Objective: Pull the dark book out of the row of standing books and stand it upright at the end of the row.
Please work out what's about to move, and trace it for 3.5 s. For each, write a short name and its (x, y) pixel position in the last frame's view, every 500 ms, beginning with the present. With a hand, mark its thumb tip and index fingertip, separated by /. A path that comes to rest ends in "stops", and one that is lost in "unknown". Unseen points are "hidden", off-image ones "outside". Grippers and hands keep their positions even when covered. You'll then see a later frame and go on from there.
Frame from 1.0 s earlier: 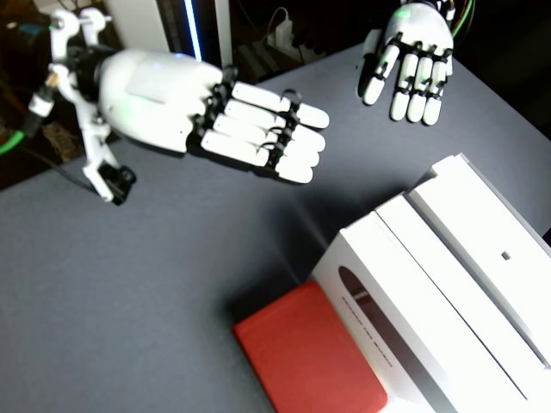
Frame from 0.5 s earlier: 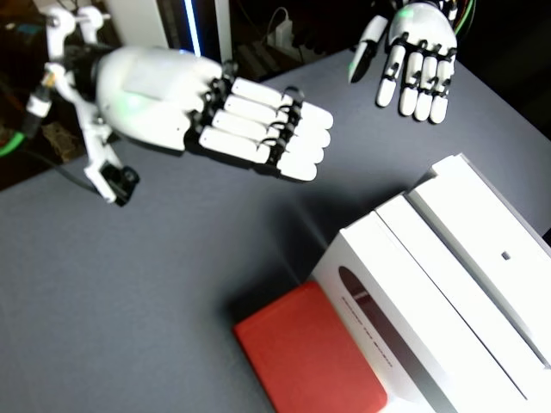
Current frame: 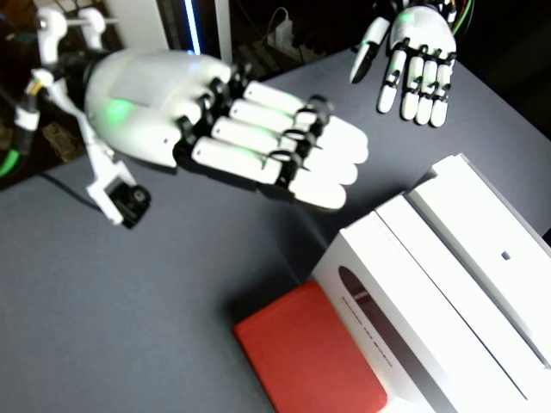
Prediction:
dark hardcover book: (422, 310) (422, 310) (419, 299) (399, 267) (371, 228) (348, 204) (330, 216) (330, 216)
left robot hand: (263, 151)/(367, 142) (331, 211)/(442, 215) (330, 200)/(430, 208) (305, 150)/(406, 144) (289, 120)/(350, 111) (277, 93)/(325, 80) (269, 101)/(293, 79) (239, 125)/(327, 2)
right robot hand: (353, 82)/(382, 111) (354, 82)/(383, 110) (354, 82)/(382, 110) (354, 83)/(384, 111) (355, 84)/(386, 110) (354, 83)/(383, 109) (355, 85)/(385, 109) (361, 84)/(404, 105)

